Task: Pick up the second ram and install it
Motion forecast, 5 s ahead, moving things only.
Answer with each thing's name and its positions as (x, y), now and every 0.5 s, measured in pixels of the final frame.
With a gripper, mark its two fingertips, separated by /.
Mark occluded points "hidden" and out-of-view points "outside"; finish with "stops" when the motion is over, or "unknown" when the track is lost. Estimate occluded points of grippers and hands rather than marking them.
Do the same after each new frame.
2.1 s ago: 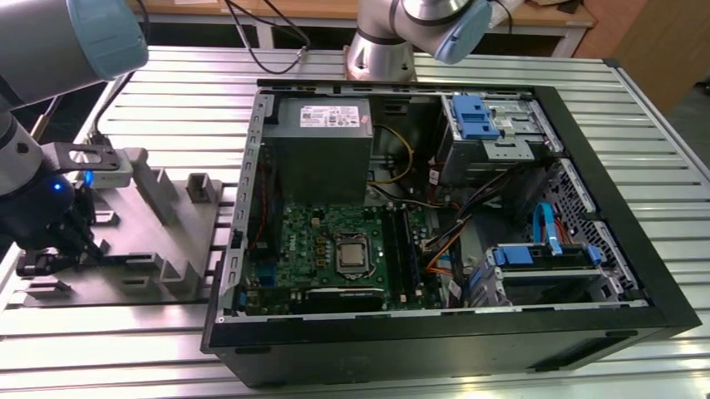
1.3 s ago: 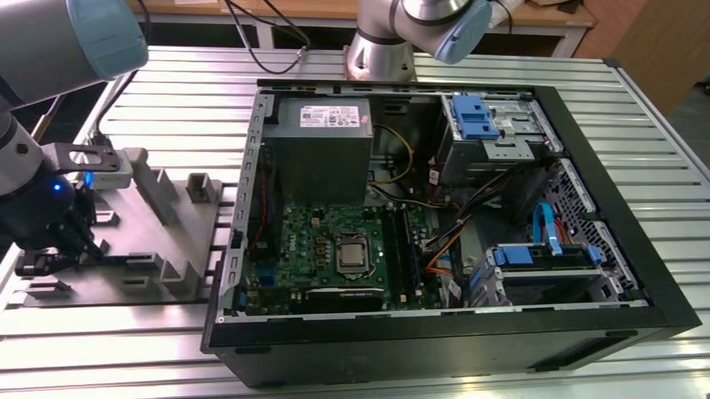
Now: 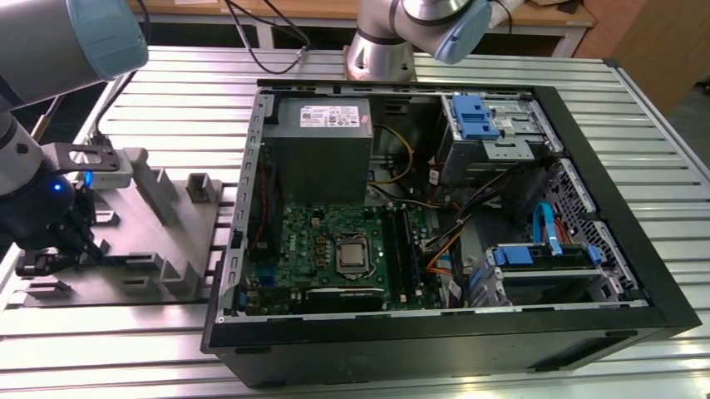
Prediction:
RAM stick: (99, 262) (98, 261) (96, 259) (91, 254) (87, 249) (82, 244) (78, 239) (71, 233) (63, 225) (55, 216) (48, 208)
gripper: (99, 262)/(99, 263) (99, 262)/(99, 263) (97, 261)/(97, 262) (94, 258)/(93, 259) (89, 254)/(89, 255) (83, 248)/(83, 249) (76, 242)/(75, 243) (69, 236)/(69, 238) (59, 227)/(58, 228) (49, 218)/(48, 220) (41, 211)/(40, 212)

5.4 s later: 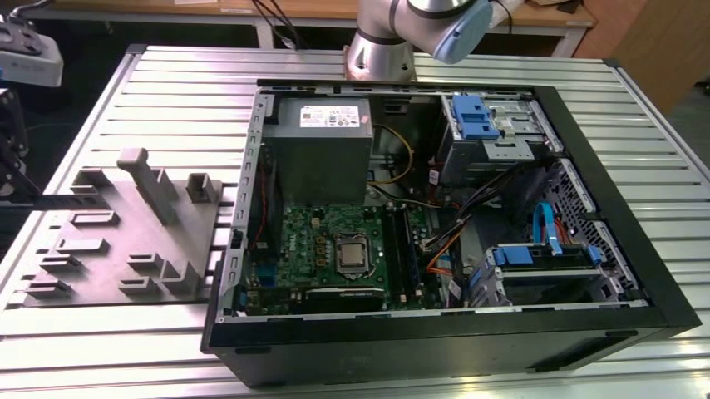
RAM stick: (42, 202) (37, 196) (31, 190) (24, 183) (14, 172) (4, 161) (0, 152) (0, 147) (0, 147) (1, 146) (9, 146)
gripper: (34, 205)/(33, 207) (27, 199)/(26, 201) (20, 193)/(19, 194) (11, 186)/(10, 187) (2, 177)/(1, 179) outside outside outside outside outside outside

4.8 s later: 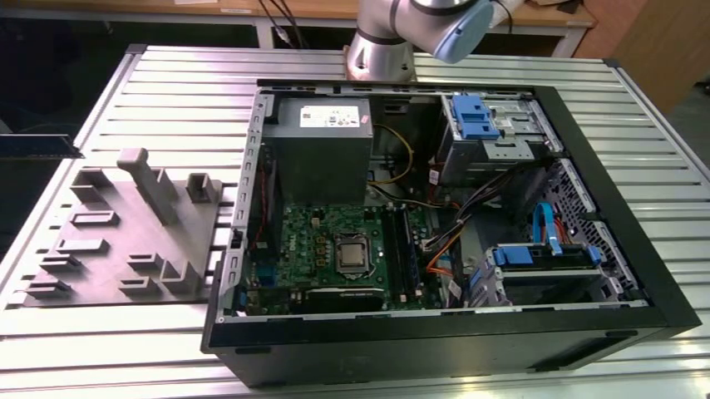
RAM stick: (2, 146) (19, 146) (38, 146) (57, 147) (76, 147) (97, 147) (116, 147) (136, 147) (159, 147) (174, 147) (190, 147)
gripper: outside (9, 150)/(8, 151) (30, 150)/(29, 151) (51, 150)/(50, 151) (72, 150)/(71, 151) (94, 150)/(94, 151) (114, 150)/(113, 151) (133, 150)/(132, 151) (154, 150)/(154, 151) (171, 150)/(171, 151) (188, 150)/(187, 151)

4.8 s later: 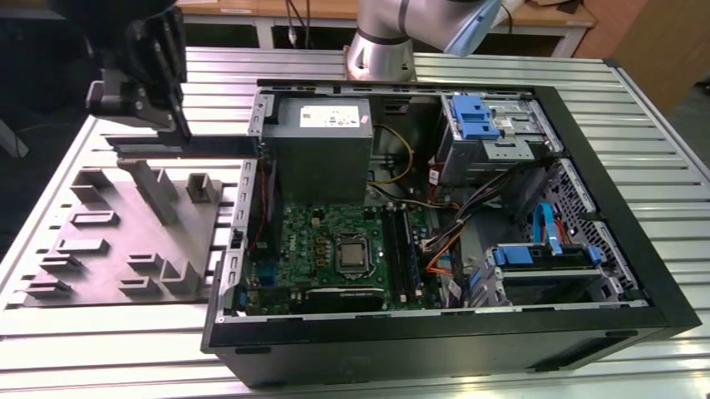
RAM stick: (183, 147) (200, 147) (217, 147) (234, 147) (252, 148) (270, 148) (289, 148) (307, 149) (326, 149) (345, 149) (362, 149)
gripper: (181, 150)/(180, 151) (198, 150)/(198, 151) (214, 150)/(214, 151) (231, 150)/(230, 151) (250, 150)/(250, 151) (270, 150)/(270, 151) (286, 150)/(285, 151) (304, 150)/(304, 151) (324, 150)/(324, 151) (343, 150)/(343, 151) (360, 150)/(360, 151)

